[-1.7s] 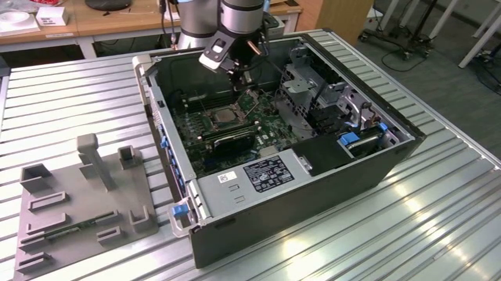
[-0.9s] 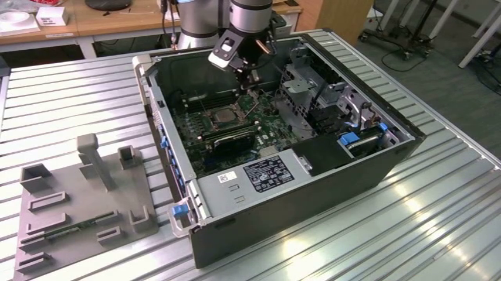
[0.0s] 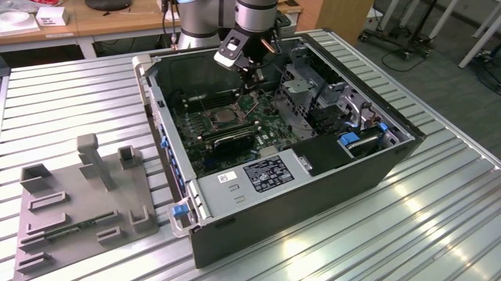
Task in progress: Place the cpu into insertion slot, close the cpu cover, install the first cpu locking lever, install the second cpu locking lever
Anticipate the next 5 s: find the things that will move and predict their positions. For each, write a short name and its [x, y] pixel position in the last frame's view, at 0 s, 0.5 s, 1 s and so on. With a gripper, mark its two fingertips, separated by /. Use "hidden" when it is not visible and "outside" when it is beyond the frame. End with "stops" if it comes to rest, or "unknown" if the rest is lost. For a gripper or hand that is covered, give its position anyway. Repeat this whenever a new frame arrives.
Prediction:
gripper: [247, 95]/[247, 94] [247, 95]/[247, 94] [249, 94]/[249, 94] [251, 94]/[251, 94] [255, 93]/[255, 93] [259, 92]/[259, 92] [262, 91]/[262, 91] [262, 93]/[262, 92] [262, 95]/[262, 95] stops

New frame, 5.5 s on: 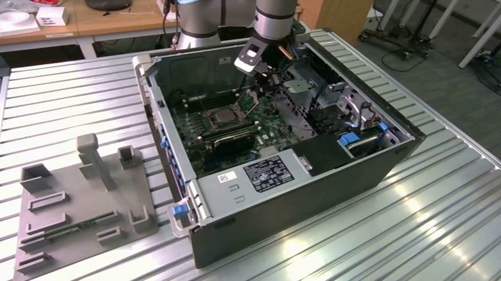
metal cpu socket cover: [247, 102] [246, 102] [244, 101] [239, 102] [233, 106] [227, 113] stops
gripper: [261, 97]/[261, 97] [258, 98]/[258, 98] [254, 99]/[254, 98] [250, 100]/[250, 100] [245, 101]/[245, 100] [241, 102]/[241, 102] [236, 103]/[236, 103] stops

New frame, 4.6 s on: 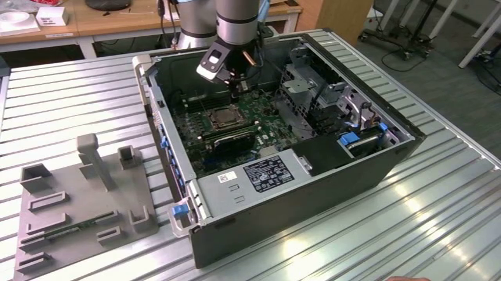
gripper: [235, 103]/[235, 103] [232, 105]/[232, 104] [226, 107]/[226, 107] [223, 108]/[223, 108] stops

